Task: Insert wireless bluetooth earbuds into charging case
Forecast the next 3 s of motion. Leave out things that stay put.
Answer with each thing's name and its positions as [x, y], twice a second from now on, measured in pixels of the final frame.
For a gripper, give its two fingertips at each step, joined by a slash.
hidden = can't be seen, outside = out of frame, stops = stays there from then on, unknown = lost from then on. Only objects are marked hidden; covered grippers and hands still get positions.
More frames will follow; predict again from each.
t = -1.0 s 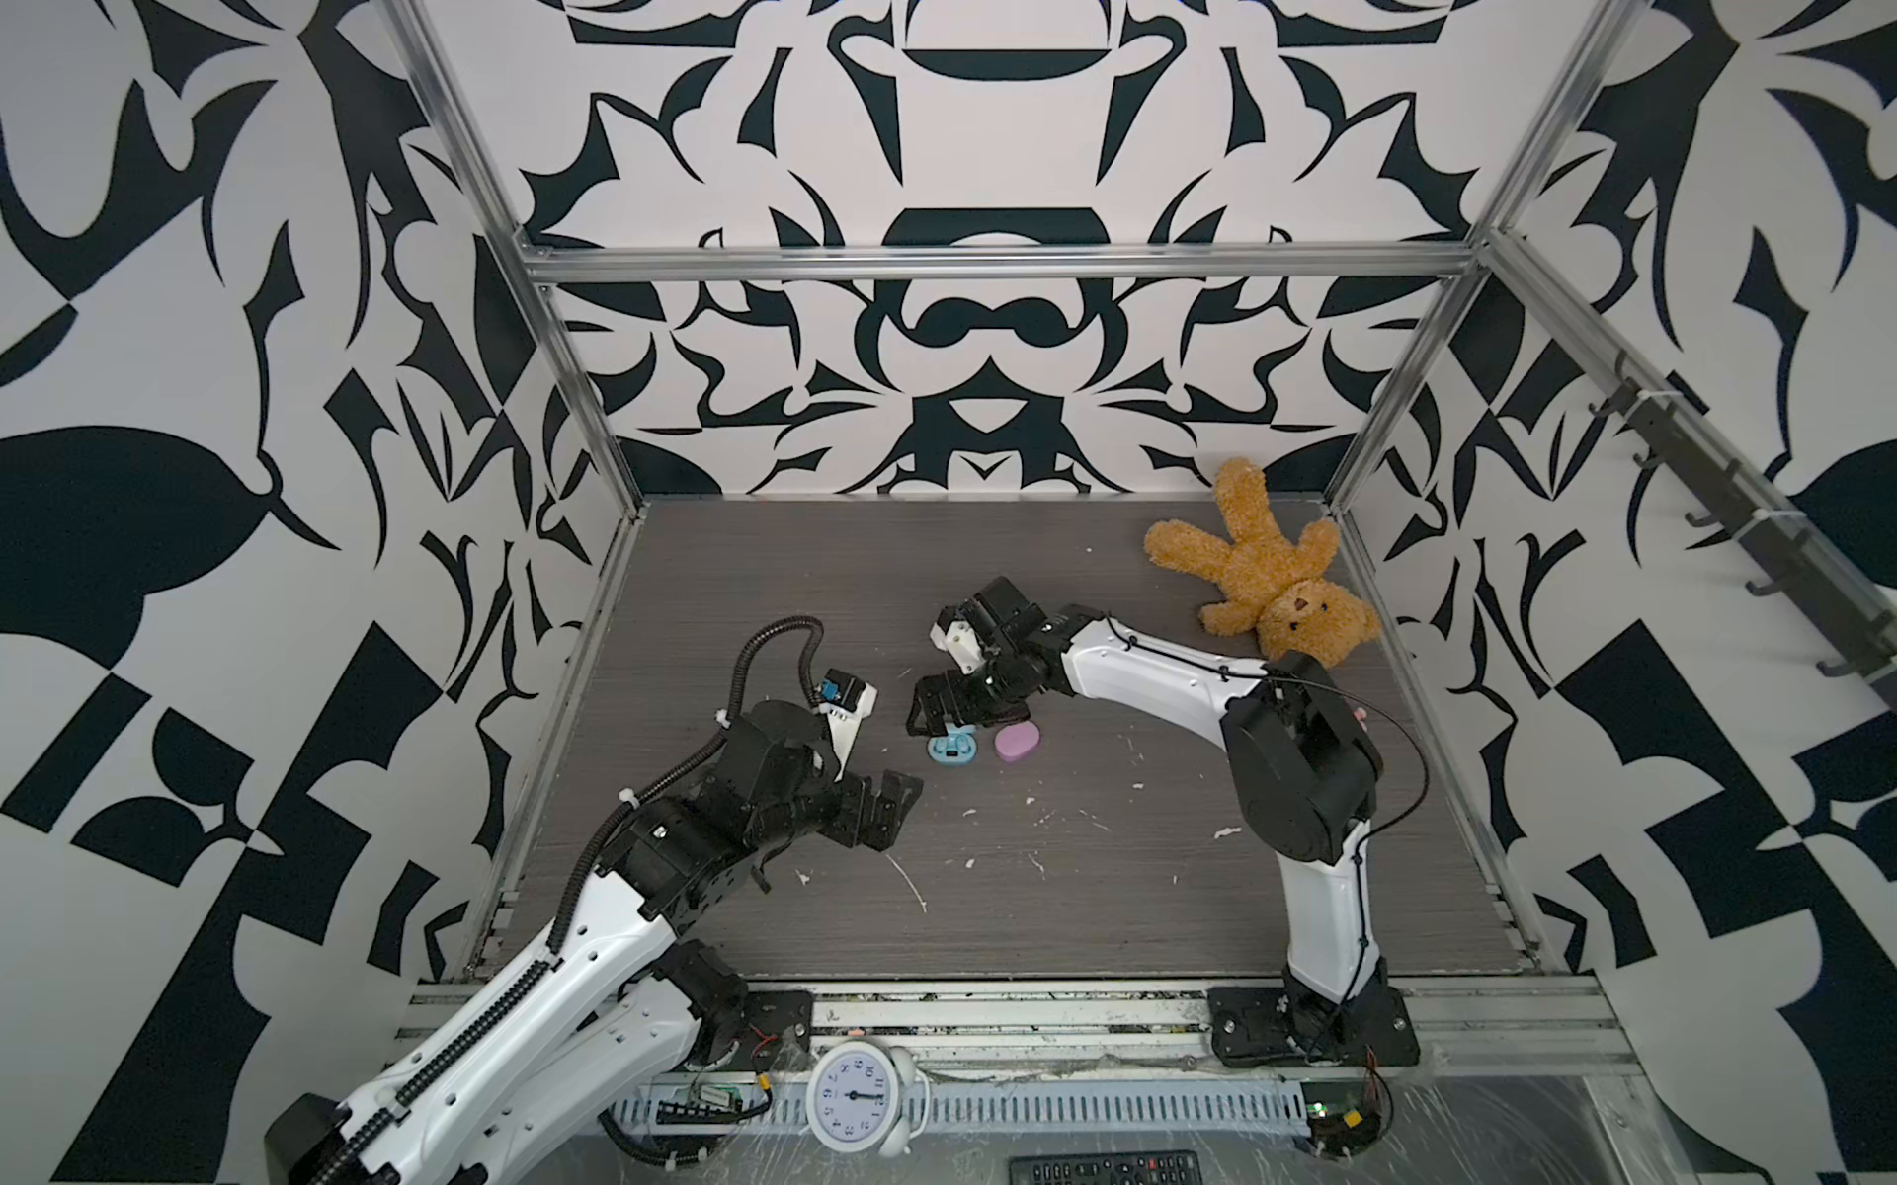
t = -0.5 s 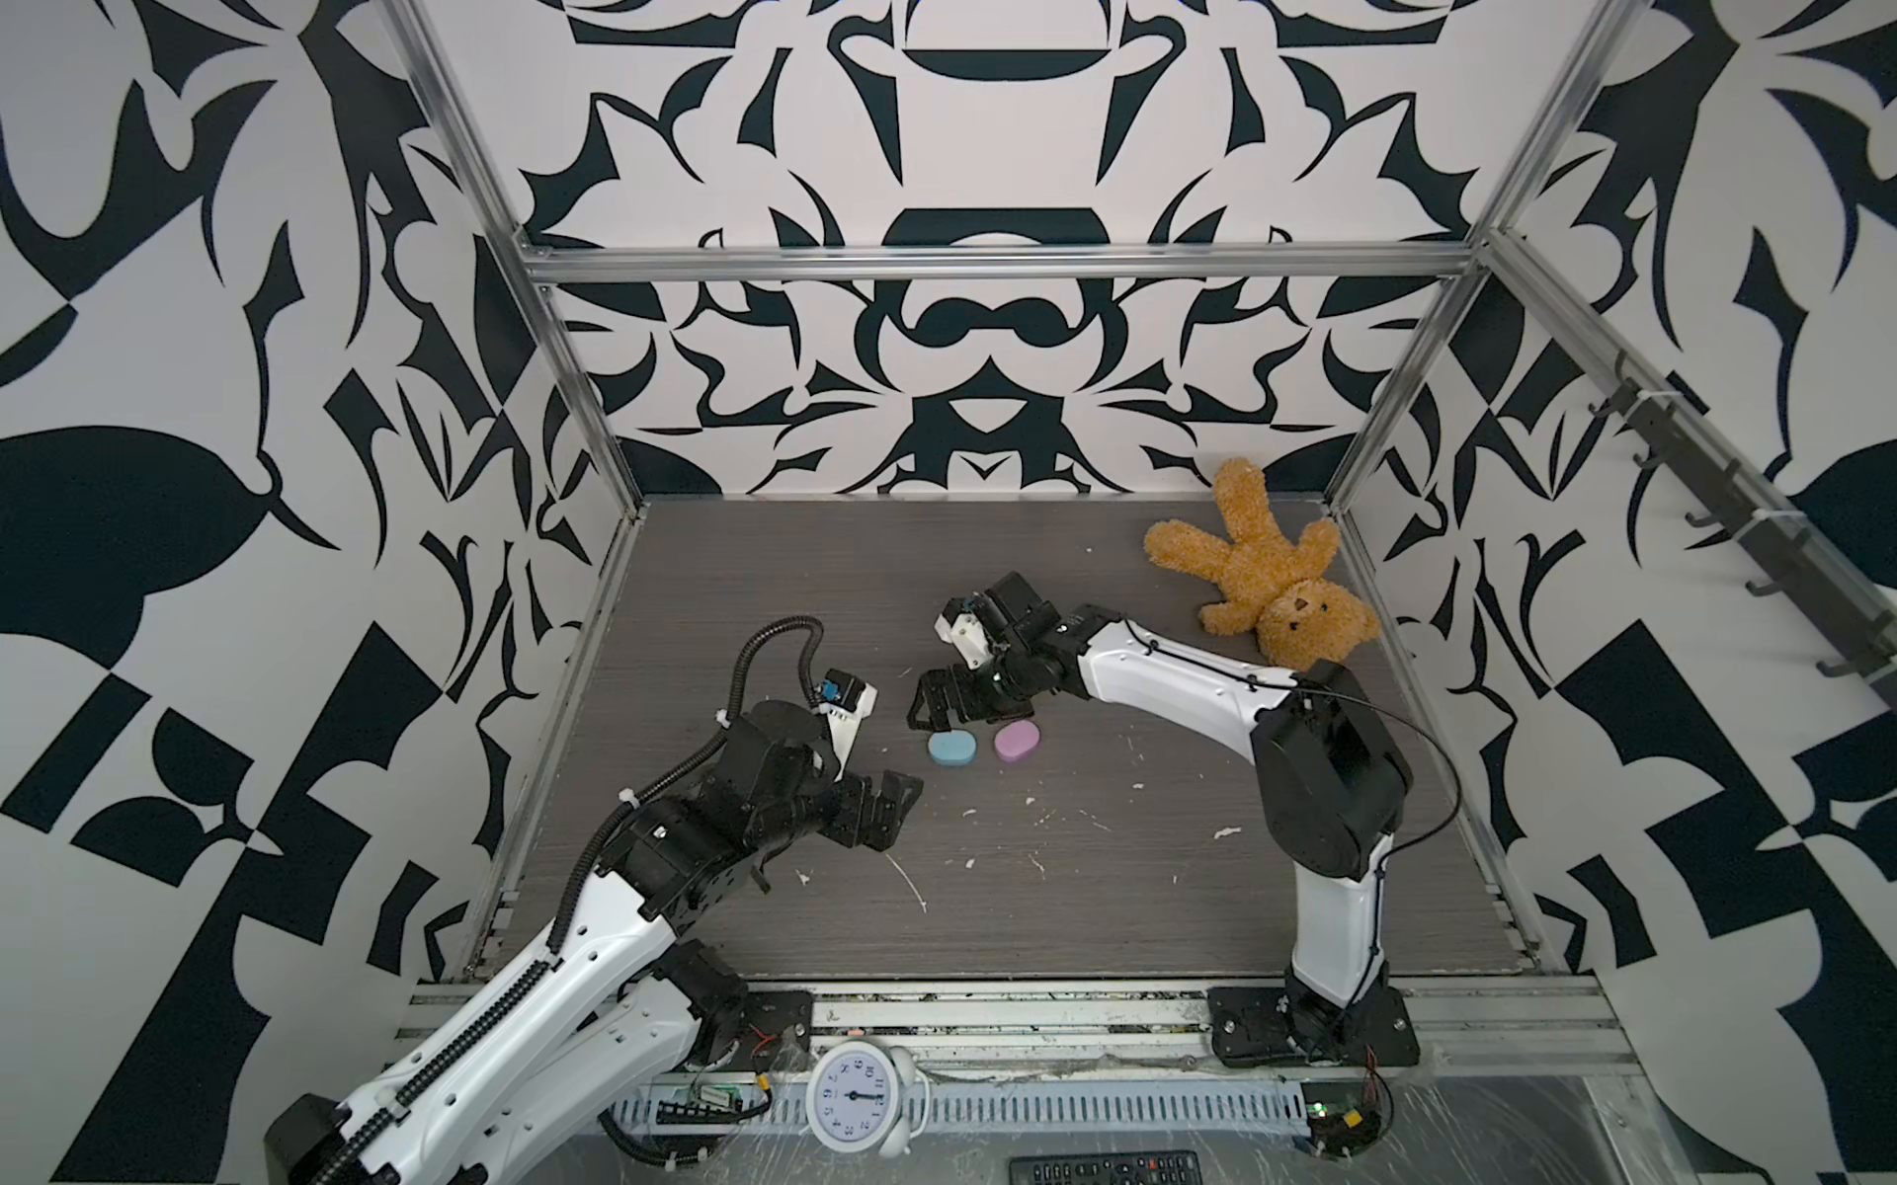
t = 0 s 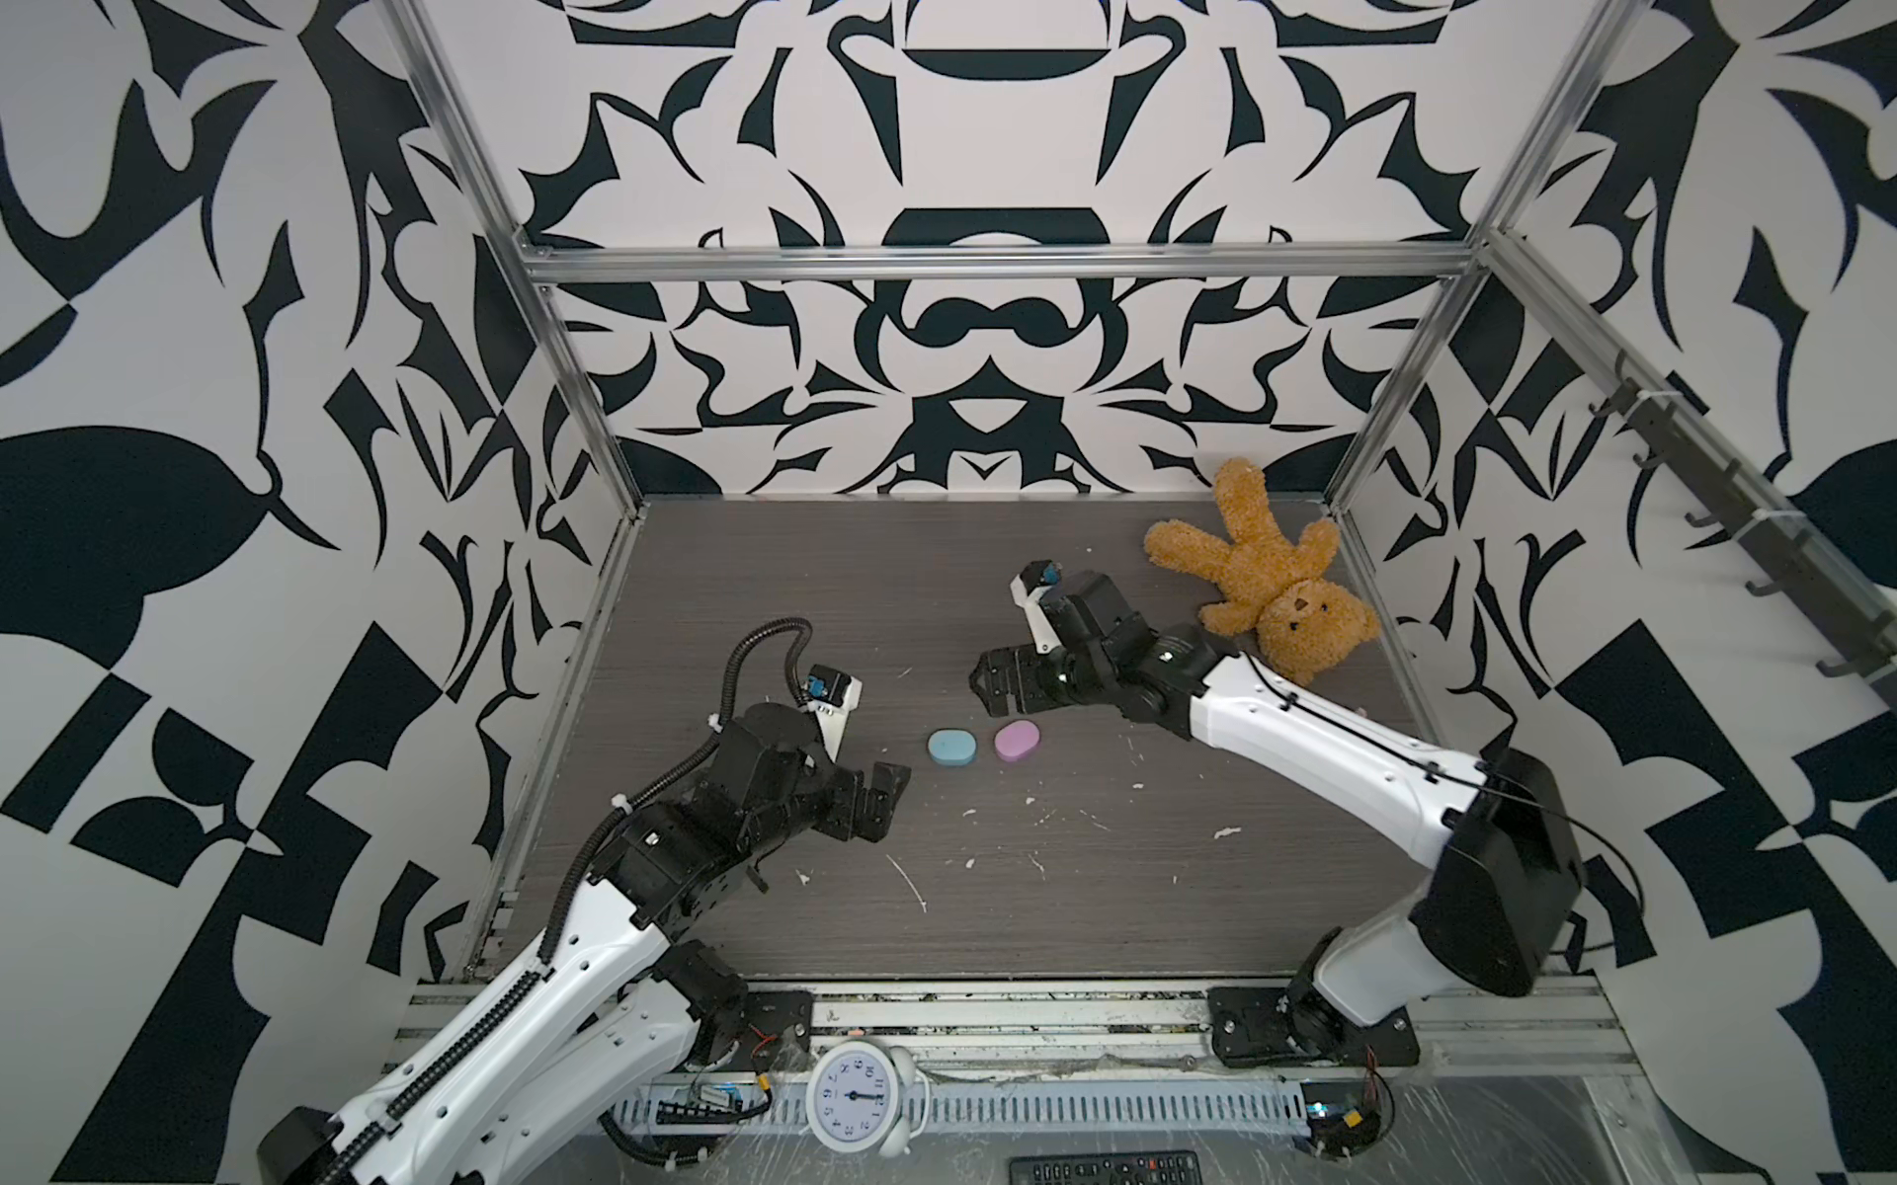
robot's left gripper: [832, 747]/[907, 773] [754, 724]/[842, 726] [722, 699]/[810, 700] [704, 675]/[784, 669] [716, 673]/[791, 671] stops
robot's right gripper: [967, 681]/[1034, 670] [1097, 670]/[1178, 654] [1209, 667]/[1297, 670] [1212, 679]/[1293, 682] [1203, 682]/[1279, 686] [1218, 679]/[1294, 690] [1218, 679]/[1294, 690]

